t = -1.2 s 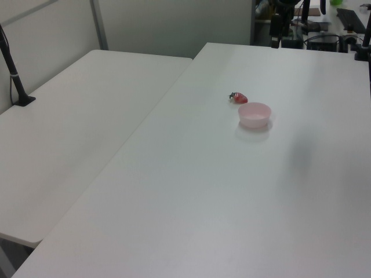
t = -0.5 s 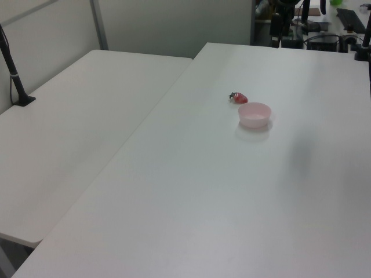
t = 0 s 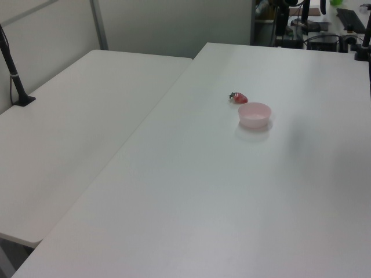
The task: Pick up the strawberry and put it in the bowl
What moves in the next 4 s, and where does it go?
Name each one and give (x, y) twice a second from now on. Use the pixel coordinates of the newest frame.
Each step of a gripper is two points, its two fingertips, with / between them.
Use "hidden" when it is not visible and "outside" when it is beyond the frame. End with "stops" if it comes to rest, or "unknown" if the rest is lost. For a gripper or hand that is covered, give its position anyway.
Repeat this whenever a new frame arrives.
red strawberry: (239, 98) (239, 98) (239, 98) (239, 98) (245, 93) (260, 87) (260, 108) (255, 115) (255, 115)
gripper: (281, 34)/(278, 46) (263, 54)/(258, 66) (249, 77)/(244, 89) (240, 92)/(234, 103) (238, 95)/(235, 100) (262, 86)/(259, 91) (260, 108)/(257, 113) (260, 92)/(249, 102) (297, 36)/(285, 46)

